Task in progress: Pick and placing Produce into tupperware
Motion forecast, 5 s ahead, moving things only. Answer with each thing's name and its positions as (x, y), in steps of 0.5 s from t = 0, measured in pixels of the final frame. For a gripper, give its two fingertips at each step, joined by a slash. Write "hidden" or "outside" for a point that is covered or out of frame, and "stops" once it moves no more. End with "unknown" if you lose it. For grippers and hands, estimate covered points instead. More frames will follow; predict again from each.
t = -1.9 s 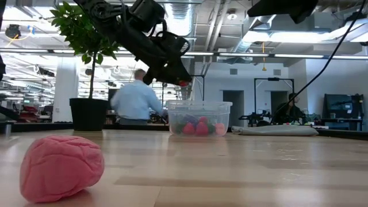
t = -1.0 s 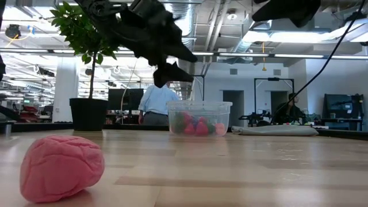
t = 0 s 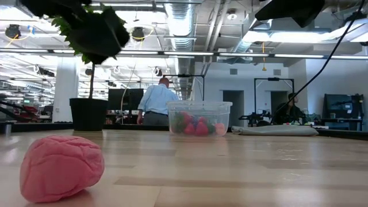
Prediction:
round pink plush fruit: (61, 168) (61, 168) (61, 168) (60, 169) (57, 170) (59, 170) (84, 158) (139, 110) (164, 61) (177, 47) (185, 71)
robot's left gripper: (117, 49)/(77, 1) (84, 86)/outside (95, 130)/(15, 103) (121, 185)/(23, 196) (92, 206)/outside outside (94, 204)/outside (160, 108)/(157, 106) (174, 63)/(175, 61) (181, 51)/(185, 50) (181, 72)/(185, 70)
robot's right gripper: outside/(257, 17) outside/(257, 17) outside/(259, 16) (265, 0)/(262, 20) (265, 1)/(262, 20) (265, 1)/(262, 20) (265, 1)/(262, 20) (265, 1)/(262, 20) (266, 3)/(263, 22) (267, 13)/(265, 28) (266, 14)/(264, 28)

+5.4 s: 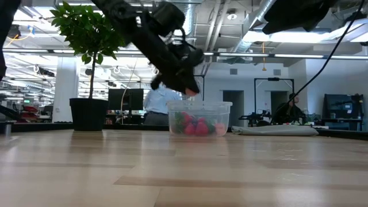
round pink plush fruit: (191, 90) (195, 98) (196, 114) (196, 119) stops
robot's left gripper: (195, 95)/(199, 93) (198, 101)/(203, 99) (196, 102)/(208, 97) (196, 101)/(209, 96) (213, 88)/(223, 78) (212, 21)/outside (149, 20)/(151, 5) outside outside outside outside
robot's right gripper: (266, 18)/(265, 31) (268, 20)/(266, 33) (268, 20)/(266, 33) (267, 20)/(266, 33) (267, 20)/(266, 33) (260, 7)/(260, 22) outside/(268, 1) outside outside outside outside

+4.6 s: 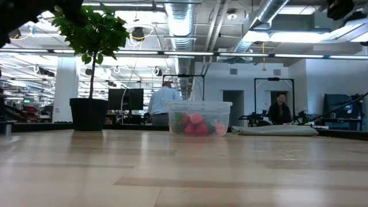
robot's left gripper: outside outside outside (80, 10)/outside (80, 35)/(53, 17) (87, 45)/(68, 26) (91, 40)/(74, 19) (90, 37)/(73, 16) (91, 37)/(74, 16) (91, 39)/(74, 19) (87, 38)/(65, 20)
robot's right gripper: outside outside outside outside outside outside outside outside outside/(344, 3) (334, 12)/(310, 31) (301, 49)/(289, 58)

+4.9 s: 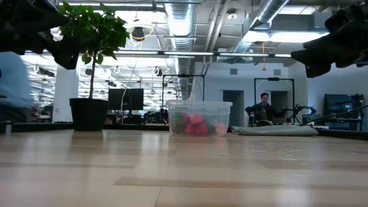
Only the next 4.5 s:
robot's left gripper: (88, 40)/(68, 22) (84, 39)/(59, 23) stops
robot's right gripper: (304, 47)/(291, 57) (295, 61)/(285, 67) (291, 72)/(283, 78) stops

